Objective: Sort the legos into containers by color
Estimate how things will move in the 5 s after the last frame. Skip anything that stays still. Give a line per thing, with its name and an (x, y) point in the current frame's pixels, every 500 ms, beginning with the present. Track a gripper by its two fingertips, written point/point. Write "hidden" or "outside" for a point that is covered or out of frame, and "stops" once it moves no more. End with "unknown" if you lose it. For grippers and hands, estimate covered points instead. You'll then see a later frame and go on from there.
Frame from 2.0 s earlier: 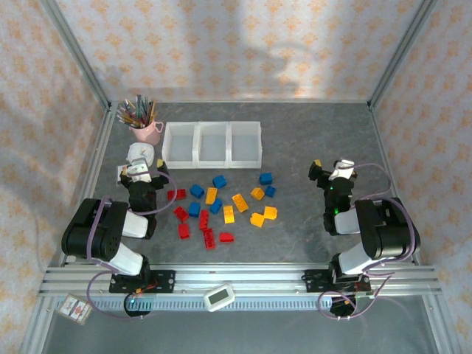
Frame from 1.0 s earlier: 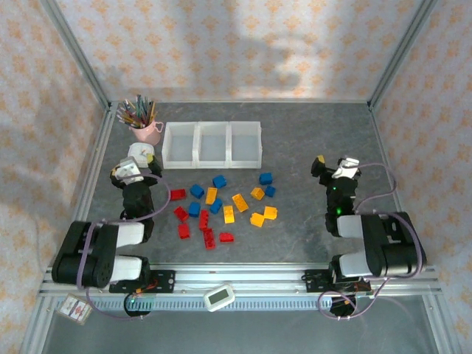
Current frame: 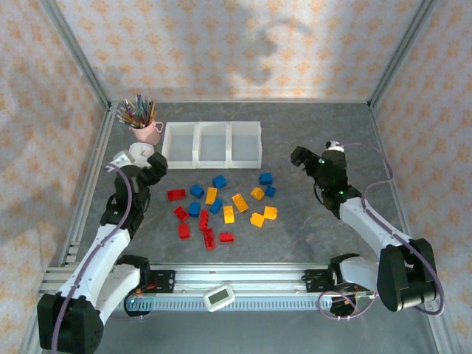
blue lego brick: (197, 191) (197, 191) hidden hidden hidden hidden hidden hidden hidden hidden (184, 148)
robot's left gripper: (137, 170)/(157, 155) (185, 189)/(206, 181) (189, 189)/(206, 182) (194, 185)/(205, 181) (195, 186)/(204, 183) (191, 175)/(197, 172) (168, 157)/(175, 154) (168, 138)/(178, 133) (167, 138)/(182, 132) (176, 156)/(194, 151) (202, 175)/(219, 174)
robot's right gripper: (298, 151)/(318, 162) (259, 180)/(281, 182) (253, 180)/(276, 181) (253, 181)/(276, 181) (253, 178)/(275, 179) (250, 175)/(273, 174) (236, 171)/(258, 170) (228, 159)/(250, 159) (230, 159)/(252, 158) (240, 169)/(263, 168) (249, 185)/(270, 188)

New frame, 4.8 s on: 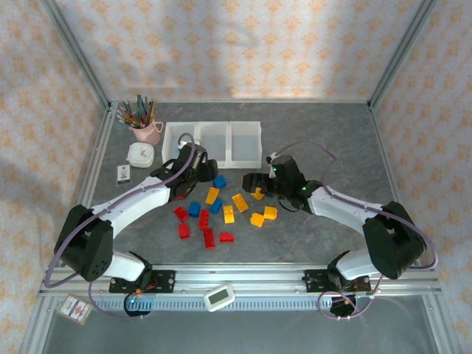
blue lego brick: (219, 181) (219, 181) hidden hidden hidden hidden hidden hidden hidden hidden (187, 157)
robot's left gripper: (194, 168)/(212, 166) (209, 176)/(226, 176) (207, 178)/(225, 177) (211, 179)/(222, 178) (202, 174)/(213, 173) (169, 153)/(179, 148) (170, 143)/(180, 138) (166, 143)/(180, 136) (194, 149)/(213, 143) (244, 175)/(265, 173) (254, 177)/(276, 176)
robot's right gripper: (245, 181)/(267, 183) (250, 183)/(271, 186) (251, 183)/(271, 186) (251, 183)/(272, 185) (247, 178)/(268, 178) (232, 172)/(253, 171) (229, 166)/(251, 165) (234, 157)/(256, 158) (263, 157)/(285, 162) (288, 174)/(309, 184) (296, 173)/(315, 185)

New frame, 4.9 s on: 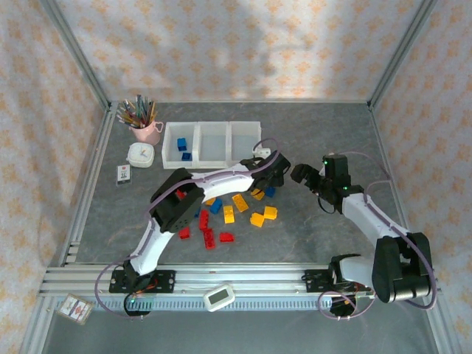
robot's left gripper: (254, 176)/(275, 175) (255, 175)/(271, 175) (258, 175)/(268, 174) (249, 169)/(260, 169) (204, 156)/(215, 153) (171, 145)/(181, 140) (171, 137)/(184, 131) (173, 134)/(189, 127) (218, 161)/(235, 159) (255, 181)/(272, 181) (265, 182)/(280, 184)
robot's right gripper: (295, 173)/(315, 185) (293, 173)/(312, 184) (292, 173)/(311, 184) (289, 171)/(308, 182) (259, 173)/(279, 178) (244, 166)/(264, 170) (242, 159)/(263, 163) (257, 154)/(278, 160) (278, 166)/(299, 174) (296, 180)/(316, 193) (302, 182)/(321, 196)

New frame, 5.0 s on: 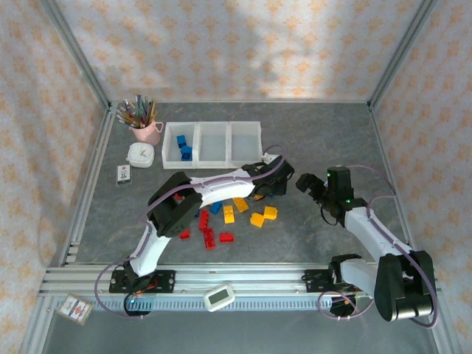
blue lego brick: (270, 191) hidden hidden hidden hidden hidden hidden hidden hidden hidden (177, 150)
square yellow lego brick: (257, 193) (257, 195) (254, 198) (252, 203) stops
robot's left gripper: (265, 182)/(280, 184) (265, 184)/(279, 186) (263, 187)/(274, 189) (264, 186)/(272, 188) (241, 169)/(249, 168) (177, 157)/(183, 153) (171, 146)/(177, 143) (170, 140)/(182, 134) (172, 145)/(185, 139) (196, 178)/(210, 175) (208, 200)/(222, 199)
robot's right gripper: (302, 182)/(321, 196) (301, 183)/(320, 197) (302, 182)/(320, 196) (301, 182)/(320, 195) (284, 175)/(303, 184) (237, 183)/(256, 182) (230, 170)/(250, 167) (229, 165)/(250, 161) (235, 165)/(256, 163) (245, 186)/(266, 184) (250, 198)/(270, 196)

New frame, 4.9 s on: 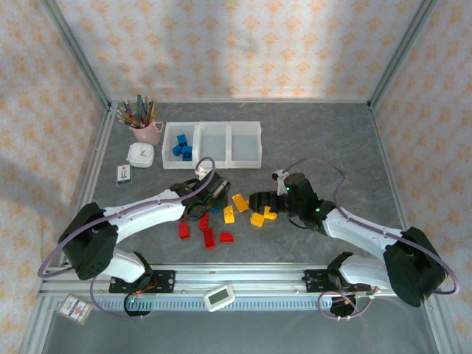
blue lego brick: (215, 206) hidden hidden hidden hidden hidden hidden (187, 136) stops
robot's left gripper: (208, 197)/(222, 196) (211, 204)/(221, 204) (212, 205)/(218, 205) (213, 197)/(218, 197) (198, 170)/(203, 168) (178, 140)/(183, 138) (172, 136)/(183, 131) (166, 146)/(179, 139) (179, 189)/(193, 185) (184, 208)/(199, 206) (188, 207)/(198, 206)
robot's right gripper: (251, 199)/(270, 196) (250, 198)/(270, 196) (251, 198)/(270, 195) (251, 190)/(271, 187) (242, 178)/(262, 175) (236, 168)/(256, 166) (236, 161)/(256, 159) (236, 165)/(256, 163) (237, 192)/(256, 188) (238, 200)/(256, 197) (237, 199)/(256, 196)

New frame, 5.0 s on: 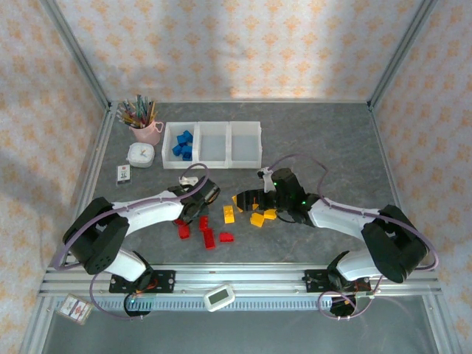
robot's left gripper: (188, 207)/(198, 206) (183, 190)/(191, 188) (168, 150)/(175, 147) (167, 143)/(179, 138) (162, 159)/(176, 154) (160, 197)/(180, 190) (161, 200)/(185, 194) (168, 194)/(184, 191) (170, 185)/(185, 181) (193, 149)/(208, 145) (203, 140)/(218, 135)
robot's right gripper: (237, 199)/(256, 196) (233, 189)/(252, 186) (232, 175)/(252, 174) (235, 165)/(254, 165) (230, 176)/(250, 172) (229, 196)/(248, 192) (229, 194)/(248, 190) (229, 194)/(249, 189) (231, 190)/(251, 186) (245, 172)/(266, 173) (246, 169)/(267, 170)

